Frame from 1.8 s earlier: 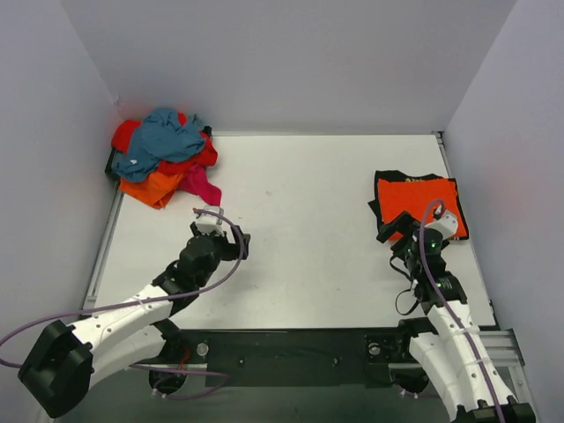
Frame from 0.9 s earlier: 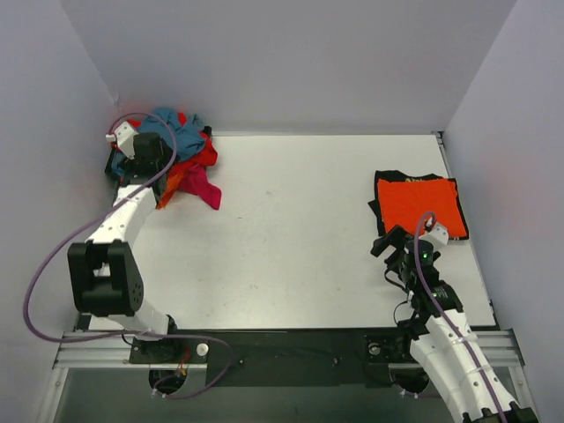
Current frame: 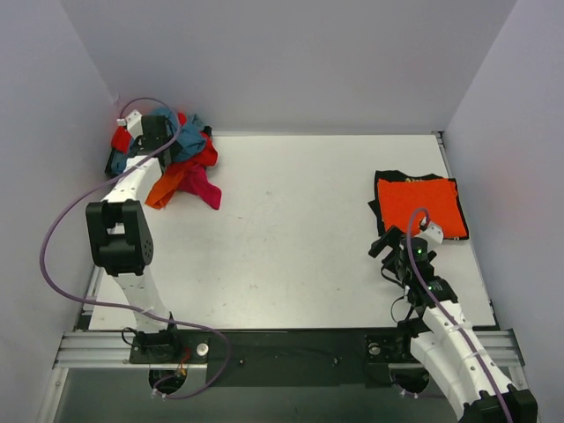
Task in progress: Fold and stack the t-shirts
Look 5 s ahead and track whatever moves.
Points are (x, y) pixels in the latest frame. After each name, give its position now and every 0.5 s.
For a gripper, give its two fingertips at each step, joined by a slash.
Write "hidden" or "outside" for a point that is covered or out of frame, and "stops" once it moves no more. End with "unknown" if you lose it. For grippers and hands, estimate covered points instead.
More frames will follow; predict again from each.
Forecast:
teal blue t-shirt: (159, 144) (159, 144) (160, 143) (166, 140) (211, 121) (243, 189) (249, 220) (249, 220) (253, 218) (258, 215) (269, 222)
robot's left gripper: (160, 161)/(173, 149) (166, 150)/(173, 143) (173, 150)/(173, 150) (172, 121)/(172, 121) (195, 39)/(195, 39) (180, 178)/(200, 168) (212, 209)/(231, 204) (222, 207)/(243, 204) (219, 210)/(240, 207) (232, 197)/(254, 196) (276, 202)/(292, 210)
robot's right gripper: (373, 244)/(399, 260) (372, 243)/(398, 259) (372, 244)/(397, 259) (372, 244)/(397, 259) (372, 243)/(397, 259) (362, 246)/(387, 259) (328, 216)/(349, 224) (334, 194)/(346, 208) (332, 192)/(333, 194) (346, 173)/(348, 174) (353, 193)/(355, 194)

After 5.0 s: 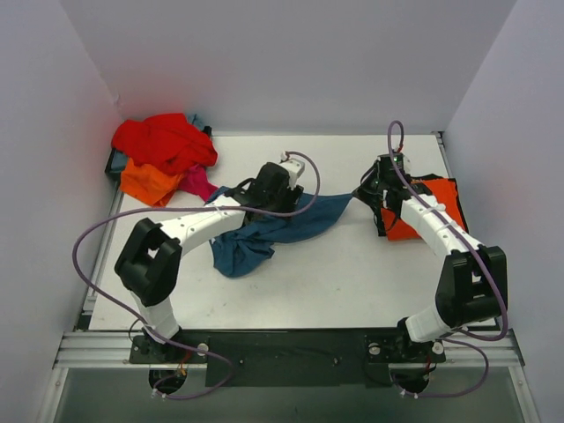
teal blue t-shirt: (270, 222) (270, 222) (270, 222) (266, 192) (258, 185) (247, 192) (273, 132) (242, 91) (298, 178) (291, 210) (289, 205)
robot's left gripper: (278, 203)/(293, 211) (280, 215)/(294, 222) (287, 216)/(287, 216) (228, 135)/(228, 135) (134, 108)/(134, 108) (108, 27)/(108, 27) (171, 44)/(171, 44) outside (199, 174)/(199, 174) (191, 230)/(191, 230) (203, 198)/(203, 198)
robot's right gripper: (354, 193)/(356, 194) (355, 192)/(357, 194) (357, 193)/(359, 195) (362, 144)/(364, 146) (401, 129)/(403, 131) (428, 112)/(430, 114) (419, 83)/(420, 85) (429, 90)/(430, 93) (405, 211)/(406, 214) (399, 259)/(400, 261) (389, 226)/(391, 229)

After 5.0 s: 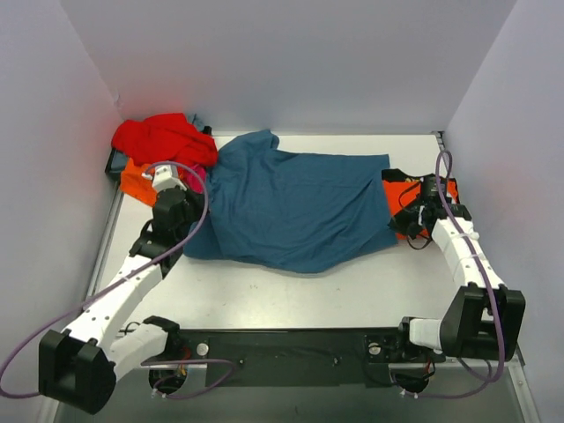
teal blue t-shirt: (289, 204) (288, 197) (288, 194) (290, 193) (290, 193) (290, 193) (291, 193) (292, 194) (290, 196) (283, 220) (279, 232)
robot's left gripper: (204, 195)/(204, 195) (212, 167)/(212, 167) (217, 152)/(217, 152) (217, 152)/(226, 148) (192, 188)/(204, 180) (181, 231)/(189, 222) (188, 254)/(196, 245) (188, 244)/(196, 231) (184, 232)/(184, 232) (162, 260)/(162, 260) (153, 274)/(161, 259)
robot's right gripper: (390, 225)/(392, 227) (398, 206)/(399, 208) (395, 203)/(396, 206) (388, 196)/(398, 210) (395, 227)/(403, 239) (392, 231)/(395, 237) (397, 230)/(399, 233) (398, 237)/(400, 239) (400, 238)/(402, 241) (395, 277)/(397, 279) (386, 252)/(399, 265)

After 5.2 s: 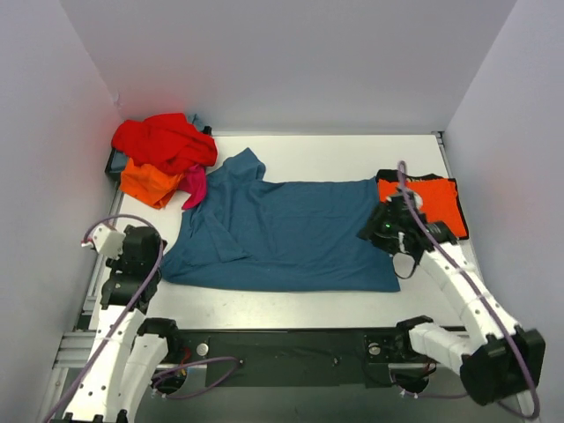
robot's left gripper: (143, 256)/(154, 239) (177, 242)/(187, 232) (174, 234)/(182, 223) (173, 235)/(182, 224) (170, 243)/(180, 232) (170, 243)/(180, 233) (166, 244)/(178, 232) (201, 227)/(201, 227) (215, 252)/(215, 252) (206, 268)/(206, 268) (227, 226)/(230, 224)
robot's right gripper: (358, 235)/(373, 243) (248, 240)/(259, 237) (227, 255)/(237, 249) (218, 256)/(226, 248) (225, 248)/(228, 245) (244, 228)/(247, 226) (255, 229)/(268, 226) (297, 241)/(300, 240) (336, 270)/(339, 270) (350, 280)/(354, 280) (380, 257)/(391, 263)

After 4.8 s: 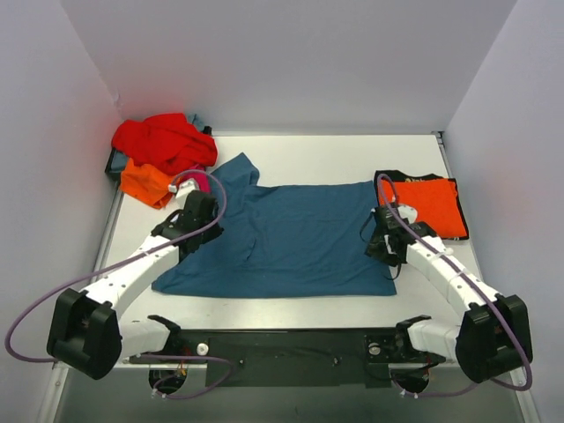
robot's left gripper: (215, 230)/(217, 229) (231, 209)/(237, 207) (230, 158)/(238, 154) (235, 155)/(245, 152) (243, 155)/(243, 155) (229, 141)/(229, 141) (225, 133)/(225, 133) (225, 136)/(225, 136) (225, 135)/(225, 135) (229, 135)/(229, 135) (209, 148)/(209, 148)
robot's right gripper: (371, 255)/(382, 260) (378, 241)/(387, 247) (363, 193)/(371, 198) (358, 191)/(367, 195) (359, 188)/(367, 192) (360, 180)/(369, 185) (363, 178)/(371, 182) (368, 183)/(374, 186) (368, 182)/(370, 183) (368, 180)/(370, 181) (375, 185)/(378, 186)

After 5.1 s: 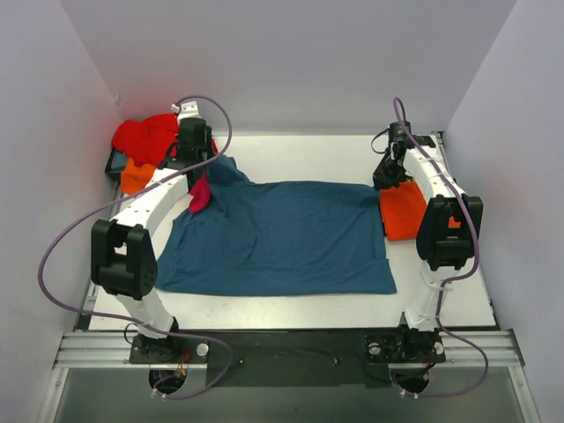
teal blue t-shirt: (275, 235) (275, 240) (275, 246) (276, 250) stops
robot's left gripper: (206, 150)/(206, 150) (203, 175)/(203, 175) (185, 203)/(185, 203) (170, 195)/(170, 195) (169, 222)/(169, 222) (186, 267)/(186, 267) (163, 256)/(184, 239) (171, 228)/(186, 214) (172, 204)/(184, 195) (216, 184)/(218, 182) (213, 175)/(217, 173)
robot's right gripper: (377, 187)/(379, 188) (379, 196)/(382, 198) (380, 210)/(383, 212) (387, 207)/(389, 209) (386, 226)/(388, 228) (380, 239)/(394, 250) (318, 212)/(336, 216) (291, 224)/(307, 225) (290, 223)/(304, 224) (297, 217)/(309, 219) (299, 216)/(312, 219)

